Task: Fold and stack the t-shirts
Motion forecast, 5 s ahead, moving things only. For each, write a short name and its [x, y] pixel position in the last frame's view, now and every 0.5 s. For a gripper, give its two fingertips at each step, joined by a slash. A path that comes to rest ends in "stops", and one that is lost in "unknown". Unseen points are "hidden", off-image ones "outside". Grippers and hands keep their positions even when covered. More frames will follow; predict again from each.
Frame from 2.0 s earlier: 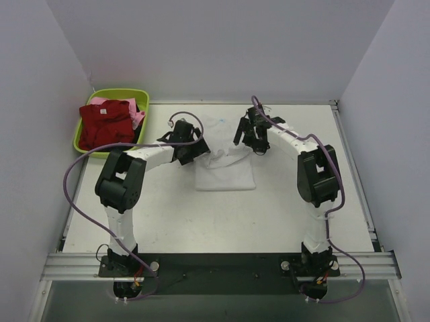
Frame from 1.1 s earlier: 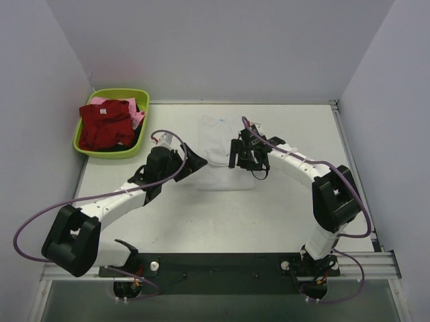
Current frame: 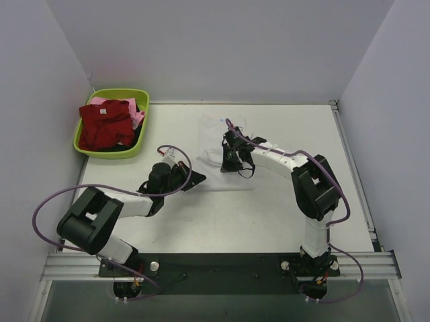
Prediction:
robot's left gripper: [205, 176]/[205, 176] [213, 175]/[213, 175] [212, 181]/[212, 181] [212, 182]/[212, 182] [211, 184]/[211, 184] [212, 174]/[212, 174] [192, 171]/[207, 167] [185, 197]/[198, 193] [192, 191]/[203, 187] [198, 187]/[201, 186] [200, 186]/[200, 186]
robot's right gripper: [222, 171]/[224, 171] [221, 168]/[223, 169] [221, 171]/[223, 171] [221, 165]/[222, 165] [220, 146]/[221, 146] [234, 129]/[236, 129] [247, 166]/[265, 167] [257, 181]/[274, 185] [249, 181]/[265, 186] [247, 182]/[262, 187] [245, 180]/[255, 184]

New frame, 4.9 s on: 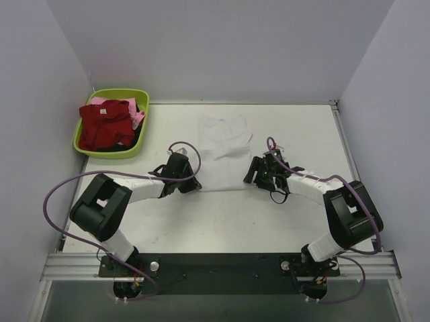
white t-shirt: [224, 154] [222, 156] [220, 175] [218, 187] [216, 177] [217, 171] [220, 166] [223, 160] stops
robot's left gripper: [200, 186]/[200, 186] [198, 187]/[198, 187] [196, 210]/[196, 210] [190, 225]/[190, 225] [192, 195]/[192, 195] [189, 175]/[189, 175] [194, 155]/[194, 155] [193, 153]/[193, 153] [185, 136]/[201, 127] [208, 158]/[221, 152] [219, 162]/[227, 155]
robot's right gripper: [245, 180]/[258, 186] [247, 182]/[249, 183] [245, 203]/[247, 203] [248, 220]/[250, 220] [243, 188]/[245, 188] [243, 164]/[245, 164] [243, 147]/[245, 147] [242, 143]/[244, 143] [233, 129]/[254, 136] [232, 131]/[255, 137] [233, 139]/[255, 144]

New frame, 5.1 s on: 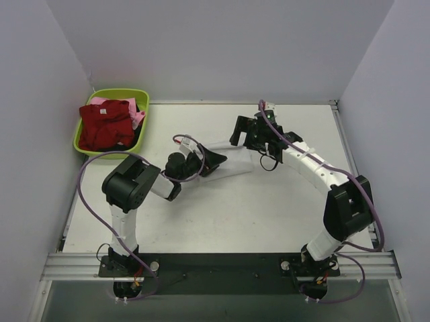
robot's left gripper: [219, 164]/[226, 157] [217, 170]/[223, 164] [215, 170]/[220, 165] [214, 171]/[219, 165] [213, 172]/[218, 166] [212, 173]/[218, 167] [219, 151]/[227, 147] [215, 145]/[225, 140] [207, 143]/[216, 138] [205, 134]/[216, 129] [186, 131]/[205, 129]
robot's right gripper: [231, 140]/[253, 145] [214, 142]/[233, 150] [207, 139]/[222, 150] [208, 144]/[223, 156] [206, 132]/[220, 144] [219, 118]/[232, 129] [231, 117]/[246, 126] [232, 143]/[246, 153] [229, 145]/[243, 153] [226, 148]/[245, 152] [239, 151]/[263, 152]

